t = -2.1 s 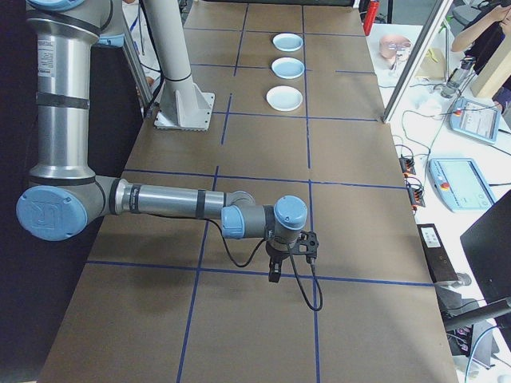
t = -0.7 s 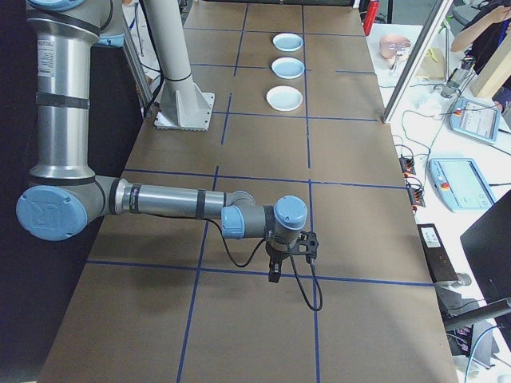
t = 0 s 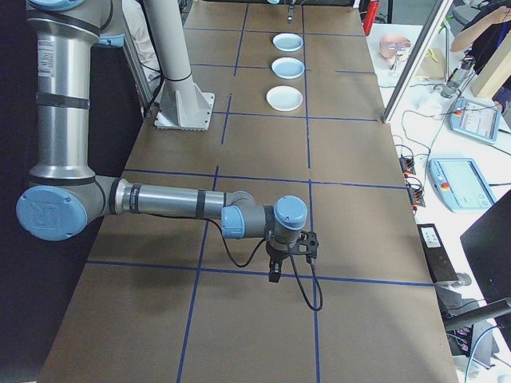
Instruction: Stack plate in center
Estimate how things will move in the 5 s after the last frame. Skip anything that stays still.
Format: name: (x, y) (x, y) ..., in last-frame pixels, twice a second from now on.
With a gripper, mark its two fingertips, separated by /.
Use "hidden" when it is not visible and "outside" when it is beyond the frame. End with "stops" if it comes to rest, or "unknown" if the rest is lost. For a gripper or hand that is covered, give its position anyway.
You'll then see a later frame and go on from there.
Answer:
pale blue plate: (287, 42) (287, 42) (287, 42) (287, 42) (287, 42) (287, 43) (289, 47) (291, 50) (292, 54) (290, 58) (289, 63)
right gripper: (289, 23)/(289, 19) (291, 29)/(291, 25) (290, 33)/(290, 30) (289, 36)/(289, 33) (287, 37)/(287, 36) (288, 36)/(288, 35) (290, 40)/(290, 39) (293, 44)/(293, 42) (293, 48)/(293, 46) (292, 52)/(292, 50) (290, 56)/(290, 54)

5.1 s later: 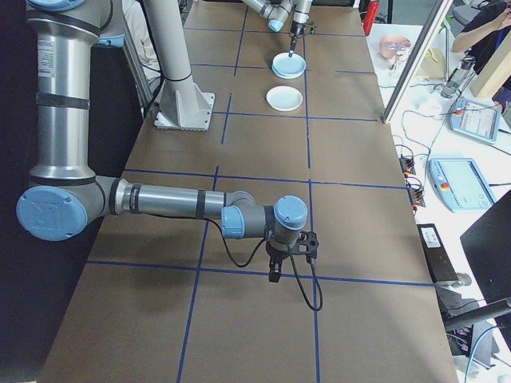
white plate: (284, 98) (284, 98) (284, 98) (284, 98) (284, 98) (284, 98) (285, 98) (287, 95) (292, 79) (292, 71) (290, 65)
right gripper: (290, 57)/(290, 55) (293, 61)/(293, 58) (297, 64)/(297, 61) (299, 69)/(299, 64) (294, 77)/(294, 73) (289, 85)/(289, 82) (285, 90)/(285, 88) (286, 86)/(286, 84) (290, 70)/(290, 68) (290, 62)/(290, 60) (289, 56)/(289, 55)

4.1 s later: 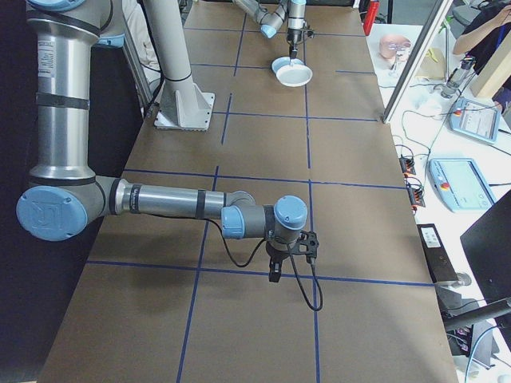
white plate: (294, 75) (292, 69) (289, 64) (288, 61) (289, 61) (289, 62) (290, 62) (289, 64) stops
right gripper: (291, 65)/(291, 64) (290, 60)/(290, 59) (288, 55)/(288, 53) (288, 52)/(288, 50) (288, 52)/(288, 50) (288, 52)/(288, 50) (289, 53)/(289, 51) (292, 43)/(292, 41) (295, 34)/(295, 30) outside outside

